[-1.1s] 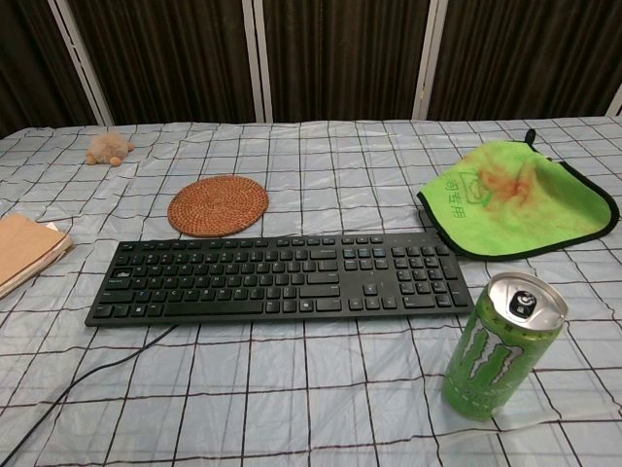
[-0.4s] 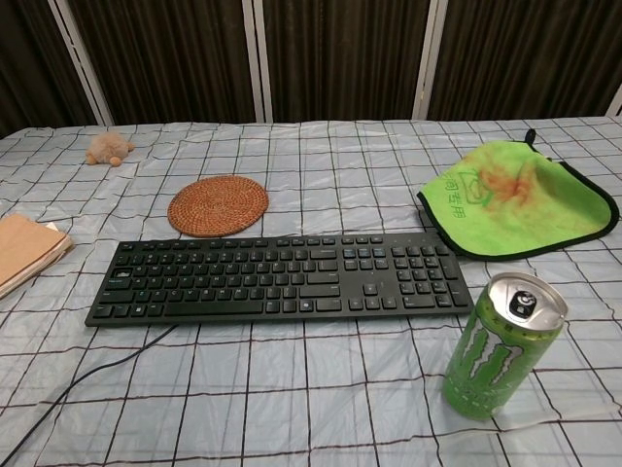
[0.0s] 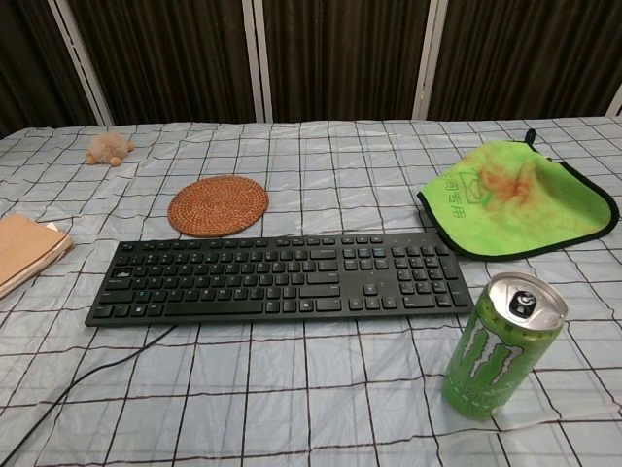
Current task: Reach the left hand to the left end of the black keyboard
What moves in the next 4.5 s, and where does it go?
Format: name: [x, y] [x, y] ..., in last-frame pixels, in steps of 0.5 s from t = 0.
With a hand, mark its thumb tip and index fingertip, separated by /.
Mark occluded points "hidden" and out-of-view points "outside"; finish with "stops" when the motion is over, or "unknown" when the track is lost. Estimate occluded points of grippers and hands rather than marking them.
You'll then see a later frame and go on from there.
left robot hand: outside [29, 225]/[96, 191] [106, 264]/[160, 238] [113, 275]/[162, 250] [104, 275]/[153, 252] [102, 275]/[150, 253] [104, 282]/[152, 261] [104, 281]/[153, 260] [81, 262]/[130, 207] [45, 243]/[94, 136]

